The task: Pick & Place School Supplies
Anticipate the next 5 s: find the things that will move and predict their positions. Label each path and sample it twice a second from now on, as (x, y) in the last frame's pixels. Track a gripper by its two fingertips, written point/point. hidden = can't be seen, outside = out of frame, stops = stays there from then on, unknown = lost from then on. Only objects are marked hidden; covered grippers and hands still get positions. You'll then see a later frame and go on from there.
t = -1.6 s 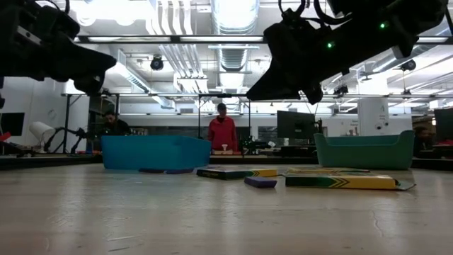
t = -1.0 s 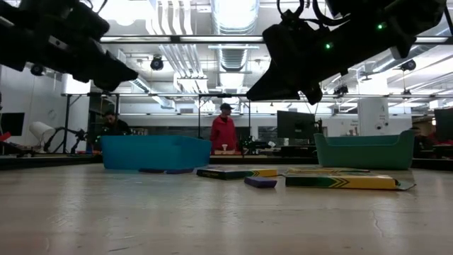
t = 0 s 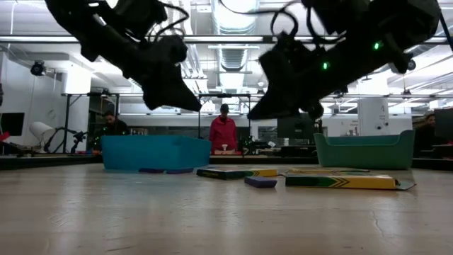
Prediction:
robot's left gripper: (200, 107)/(201, 106) (201, 109)/(202, 106) (201, 108)/(202, 105) (201, 108)/(202, 106) (198, 113)/(200, 107) (197, 115)/(201, 102) (197, 116)/(204, 102) (204, 105)/(210, 90) (206, 102)/(209, 88) (202, 120)/(210, 105) (188, 119)/(201, 102)
robot's right gripper: (249, 119)/(252, 120) (241, 134)/(243, 134) (243, 137)/(245, 137) (243, 137)/(245, 136) (243, 137)/(245, 136) (243, 136)/(245, 136) (243, 136)/(245, 136) (243, 136)/(245, 136) (243, 136)/(245, 136) (243, 136)/(245, 136) (236, 145)/(238, 145)

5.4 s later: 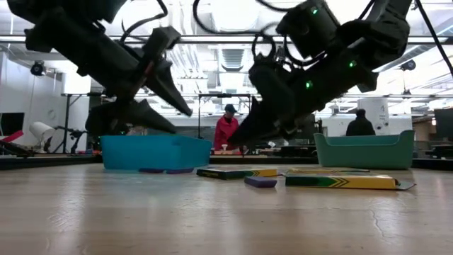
yellow and green crayon box: (236, 174) (236, 174) (236, 174) (231, 174) (226, 175) (223, 176) (222, 177) stops
robot's left gripper: (177, 131)/(190, 115) (176, 154)/(191, 140) (186, 152)/(200, 140) (188, 149)/(201, 138) (187, 151)/(201, 139) (187, 151)/(201, 139) (187, 151)/(201, 139) (187, 151)/(201, 139) (187, 151)/(201, 139) (190, 154)/(203, 142) (191, 159)/(204, 147)
robot's right gripper: (229, 140)/(231, 141) (238, 148)/(240, 149) (239, 147)/(241, 148) (208, 170)/(211, 169) (213, 188)/(215, 187) (220, 203)/(220, 201) (215, 170)/(216, 168) (185, 118)/(187, 117) (235, 70)/(236, 72) (252, 122)/(253, 123) (247, 166)/(248, 166)

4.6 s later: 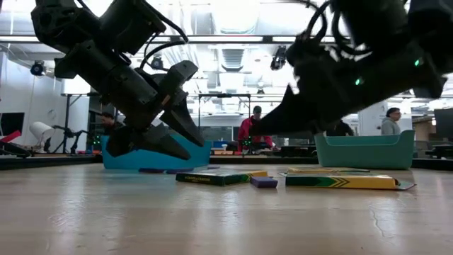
robot's left gripper: (189, 157)/(203, 145) (191, 160)/(204, 147) (189, 162)/(201, 150) stops
robot's right gripper: (251, 132)/(252, 132) (244, 167)/(245, 167) (245, 171)/(246, 171) (248, 176)/(249, 176) (251, 182)/(252, 181) (257, 187)/(258, 187) (249, 175)/(250, 174) (242, 162)/(243, 162) (248, 165)/(248, 165) (254, 175)/(255, 174) (258, 181)/(258, 180)

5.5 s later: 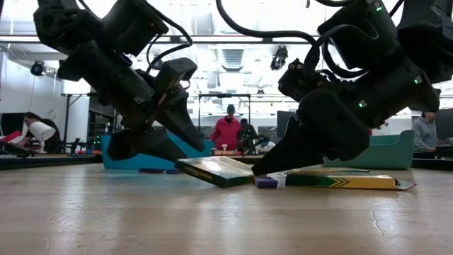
yellow and green crayon box: (219, 172) (220, 173) (220, 172) (220, 172) (220, 169) (220, 168) (219, 161) (212, 133) (205, 104) (193, 82) (170, 98)
robot's left gripper: (190, 162)/(203, 148) (196, 165)/(209, 150) (214, 180)/(227, 164) (213, 181)/(224, 168) (216, 178)/(220, 173) (216, 178)/(221, 173) (220, 173)/(224, 168) (229, 128)/(232, 123) (229, 94)/(232, 89) (195, 72)/(197, 68) (164, 98)/(166, 96)
robot's right gripper: (264, 190)/(264, 189) (264, 191)/(264, 190) (263, 190)/(263, 189) (263, 190)/(263, 189) (263, 190)/(263, 189) (262, 122)/(261, 122) (280, 118)/(279, 119) (284, 124)/(283, 124) stops

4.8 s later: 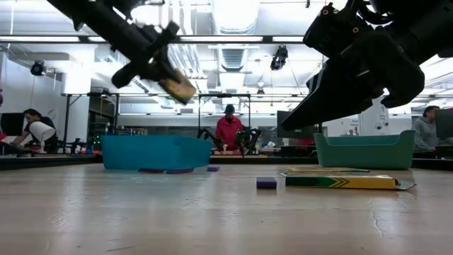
yellow and green crayon box: (176, 86) (160, 118) (160, 141) hidden hidden hidden hidden hidden hidden hidden hidden
yellow and green crayon box: (328, 172) (328, 172) (328, 172) (328, 172) (328, 172) (328, 172) (328, 172) (328, 172) (328, 172) (328, 172) (314, 172)
robot's left gripper: (175, 82)/(178, 80) (159, 114)/(162, 112) (165, 138)/(168, 137) (167, 138)/(170, 137) (165, 139)/(171, 136) (167, 127)/(177, 124) (201, 97)/(208, 88) (221, 79)/(227, 70) (210, 69)/(217, 64) (191, 93)/(197, 87) (194, 90)/(198, 84)
robot's right gripper: (285, 126)/(284, 126) (284, 126)/(284, 126) (285, 127)/(284, 127) (285, 127)/(284, 127) (285, 127)/(284, 127) (285, 127)/(284, 127) (282, 124)/(282, 123) (280, 119)/(281, 119) (312, 114)/(313, 115) (325, 129)/(326, 130) (323, 162)/(325, 163)

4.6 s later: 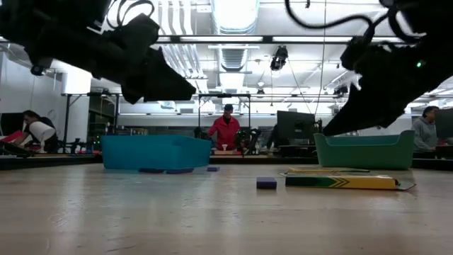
yellow and green crayon box: (328, 172) (311, 172) (294, 172) (271, 173) (266, 173) (266, 173) (266, 173) (266, 173) (272, 172) (277, 171) (278, 171)
robot's right gripper: (324, 134)/(325, 135) (323, 168)/(324, 168) (291, 170)/(293, 170) (265, 166)/(267, 166) (261, 142)/(263, 143) (245, 157)/(247, 158) (239, 167)/(241, 167) (227, 176)/(229, 175) (234, 172)/(236, 170) (234, 165)/(236, 164) (245, 136)/(247, 135)

